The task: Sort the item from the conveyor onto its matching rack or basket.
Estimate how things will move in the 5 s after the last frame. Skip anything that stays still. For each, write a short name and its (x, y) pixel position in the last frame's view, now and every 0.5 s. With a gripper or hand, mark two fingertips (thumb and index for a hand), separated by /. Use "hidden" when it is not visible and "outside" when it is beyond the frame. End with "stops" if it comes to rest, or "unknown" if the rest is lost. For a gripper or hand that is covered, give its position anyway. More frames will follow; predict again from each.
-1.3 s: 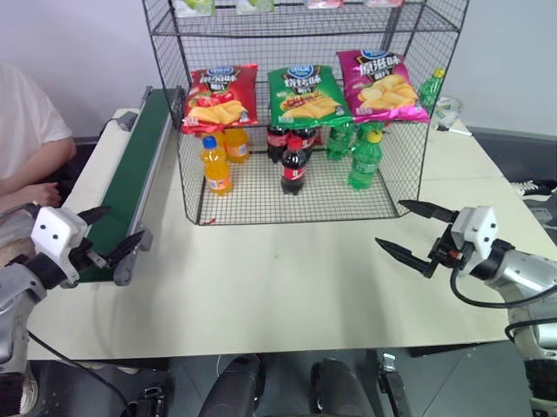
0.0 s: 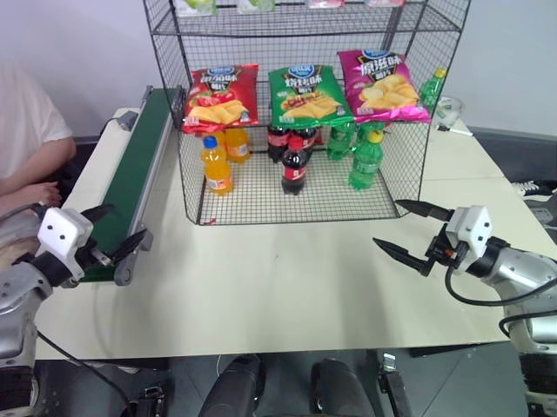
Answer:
red chip bag: (221, 98) (221, 98) (222, 96) (116, 85) (134, 65) (161, 96) (154, 110) (148, 123) (143, 137) (135, 154) (128, 173)
left gripper: (114, 205)/(147, 228) (115, 206)/(148, 229) (116, 206)/(149, 229) (124, 200)/(157, 223) (130, 206)/(162, 228) (131, 210)/(162, 233) (126, 217)/(158, 240) (105, 218)/(143, 238) (61, 240)/(96, 270) (46, 257)/(78, 285) (55, 263)/(84, 289)
right gripper: (394, 201)/(372, 238) (393, 200)/(370, 237) (392, 199)/(369, 236) (391, 197)/(368, 234) (391, 196)/(367, 232) (388, 195)/(366, 232) (383, 195)/(362, 233) (378, 194)/(358, 232) (333, 222)/(327, 266) (325, 225)/(320, 270) (321, 227)/(317, 272)
human hand on the right: (57, 183)/(61, 195) (96, 141)/(113, 156) (185, 111)/(200, 117) (76, 49)/(90, 72) (119, 52)/(127, 71) (152, 103)/(160, 114) (124, 115)/(133, 116) outside (47, 195)/(53, 205) (47, 187)/(52, 201) (47, 185)/(52, 200)

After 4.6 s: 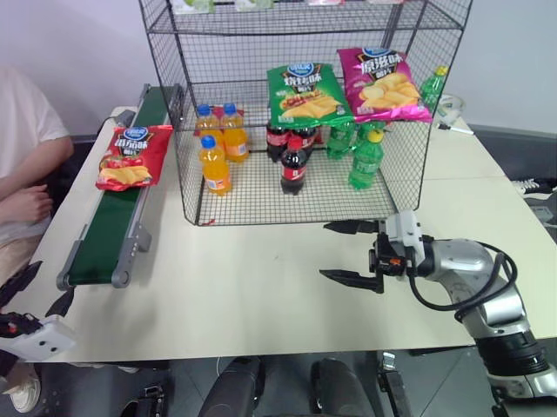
red chip bag: (134, 157) (127, 177) (118, 200) (109, 226) (98, 255) (100, 257) (140, 197) (180, 138) (217, 98) (217, 95) (222, 94)
left gripper: (43, 261)/(74, 288) (59, 264)/(86, 289) (66, 263)/(92, 288) (70, 262)/(95, 287) (73, 256)/(92, 281) (84, 262)/(89, 272) (125, 198)/(129, 208) (165, 133)/(168, 144) (207, 93)/(210, 104) (209, 100)/(212, 107) (207, 81)/(224, 106)
right gripper: (323, 226)/(319, 271) (321, 227)/(317, 273) (319, 228)/(315, 274) (317, 228)/(313, 274) (319, 228)/(314, 273) (319, 226)/(315, 271) (335, 194)/(319, 235) (350, 162)/(323, 199) (359, 144)/(324, 178) (358, 146)/(322, 179) (356, 150)/(321, 184)

